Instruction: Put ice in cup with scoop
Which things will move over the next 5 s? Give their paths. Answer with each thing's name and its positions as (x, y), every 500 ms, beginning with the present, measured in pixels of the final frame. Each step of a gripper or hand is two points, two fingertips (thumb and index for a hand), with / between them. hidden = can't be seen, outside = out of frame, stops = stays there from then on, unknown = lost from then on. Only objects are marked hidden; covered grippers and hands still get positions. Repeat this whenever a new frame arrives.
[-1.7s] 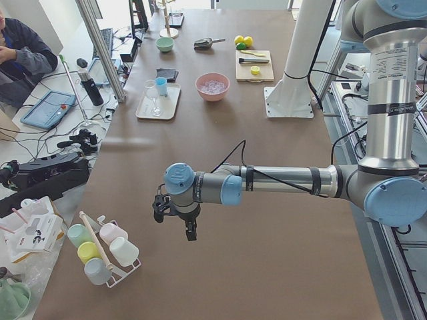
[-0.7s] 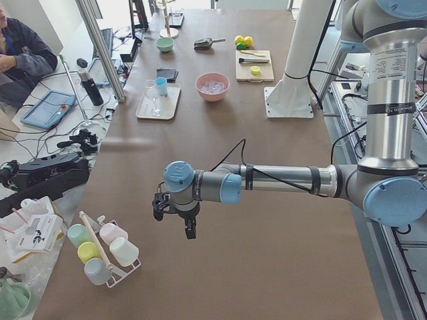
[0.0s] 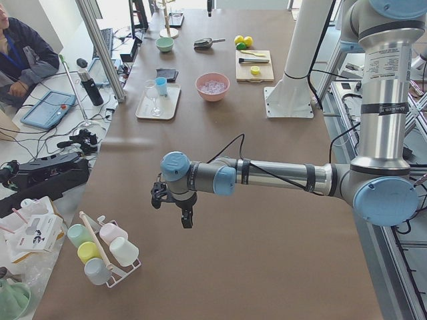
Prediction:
metal scoop: (206, 43) (206, 43) (206, 43) (206, 43) (204, 42) (199, 36) (193, 30) (193, 29) (200, 35) (206, 41) (210, 47)
human hand: (13, 86)/(11, 93) (16, 87)/(14, 95) (18, 87)/(16, 95) (18, 87)/(16, 95) (16, 85)/(15, 93) (11, 79)/(10, 87) (5, 73)/(6, 80) (2, 69)/(3, 77) outside outside outside
robot's left gripper: (190, 223)/(191, 201) (186, 195)/(190, 176) (184, 163)/(192, 148) (189, 135)/(200, 123) (200, 113)/(213, 103) (205, 103)/(219, 95) (200, 104)/(215, 98) (200, 102)/(215, 97) (205, 100)/(219, 97) (207, 105)/(221, 102) (209, 106)/(223, 104)
robot's right gripper: (210, 19)/(211, 14) (213, 34)/(214, 29) (219, 47)/(220, 40) (221, 49)/(221, 43) (223, 46)/(223, 44) (222, 34)/(222, 32) (215, 27)/(214, 25) (207, 31)/(205, 30) (206, 36)/(204, 35) (211, 30)/(208, 30) (216, 28)/(213, 28)

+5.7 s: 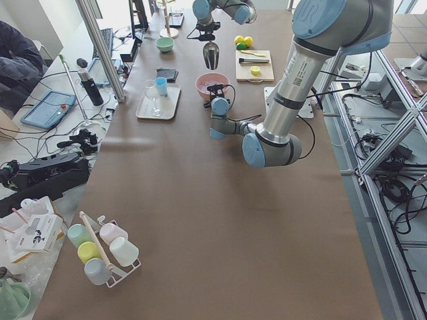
metal scoop: (211, 54) (214, 61) (214, 65) (213, 70) (212, 73) (209, 74) (207, 75) stops
robot's left gripper: (208, 104)/(223, 101) (208, 104)/(223, 102) (208, 104)/(222, 101) (208, 104)/(222, 101) (208, 104)/(223, 102) (208, 104)/(223, 102) (209, 105)/(223, 102) (208, 104)/(222, 102) (207, 105)/(221, 102) (206, 105)/(220, 102) (197, 104)/(211, 101)
robot's right gripper: (213, 33)/(210, 33) (217, 38)/(213, 39) (217, 42)/(214, 43) (216, 48)/(213, 48) (215, 52)/(212, 52) (214, 57)/(211, 57) (213, 59)/(210, 59) (214, 58)/(211, 57) (213, 61)/(210, 60) (211, 64)/(208, 63) (210, 68)/(207, 67)

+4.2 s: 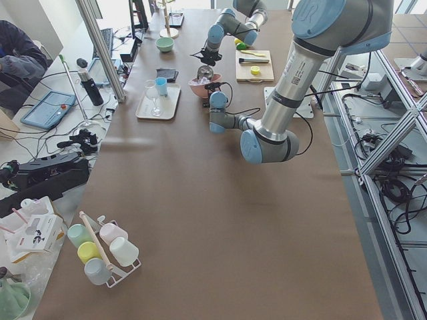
metal scoop: (206, 73) (206, 74) (206, 75) (206, 76) (207, 77) (207, 77) (209, 73) (207, 68) (204, 64) (199, 59) (192, 53)
robot's left gripper: (207, 105)/(221, 102) (202, 105)/(216, 102) (195, 103)/(209, 99) (195, 102)/(209, 99) (195, 102)/(209, 98) (195, 102)/(209, 98) (195, 102)/(209, 98) (195, 102)/(209, 98) (195, 102)/(209, 98) (196, 102)/(211, 99) (201, 102)/(215, 99)
robot's right gripper: (212, 62)/(209, 61) (210, 67)/(208, 65) (211, 69)/(208, 68) (212, 70)/(209, 69) (212, 72)/(209, 71) (213, 72)/(210, 71) (214, 68)/(211, 67) (213, 64)/(210, 63) (210, 59)/(207, 58) (209, 58)/(206, 57) (208, 54)/(205, 53)

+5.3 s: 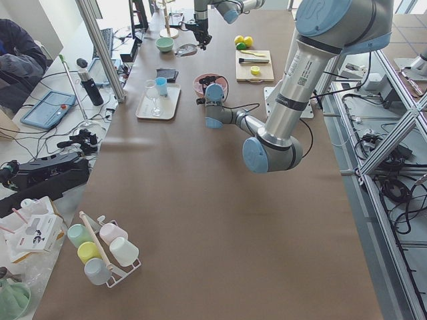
metal scoop: (188, 49) (181, 46) (175, 48) (170, 54) (169, 57) (168, 61) (168, 63) (168, 65) (168, 65) (169, 66) (167, 62)
robot's left gripper: (202, 102)/(216, 99) (206, 103)/(221, 98) (206, 107)/(221, 101) (197, 126)/(210, 118) (190, 155)/(201, 143) (189, 195)/(195, 178) (193, 227)/(192, 204) (199, 242)/(195, 218) (201, 244)/(195, 220) (198, 245)/(194, 220) (196, 246)/(194, 221)
robot's right gripper: (205, 51)/(203, 51) (203, 46)/(201, 45) (197, 47)/(196, 45) (191, 53)/(189, 52) stops

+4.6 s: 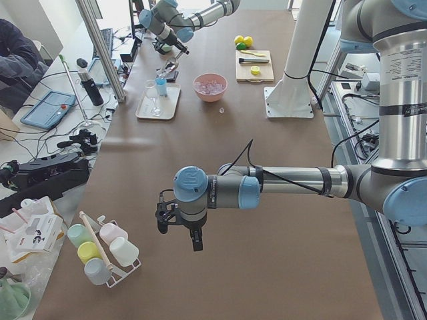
metal scoop: (169, 66) (167, 61) (165, 57) (164, 51) (179, 31) (187, 30) (194, 33) (200, 36) (201, 38) (200, 40) (200, 42)
human hand: outside outside outside outside (13, 64)/(11, 73) (17, 67)/(16, 75) (23, 71)/(22, 78) (29, 74)/(29, 82) stops
robot's right gripper: (189, 55)/(188, 53) (189, 54)/(188, 53) (189, 54)/(187, 53) (185, 40)/(183, 38) (201, 29)/(199, 27) (212, 26)/(212, 25) (218, 32)/(218, 30) (218, 42)/(218, 41) (217, 46)/(217, 44) (217, 48)/(217, 45) (213, 42)/(213, 36)

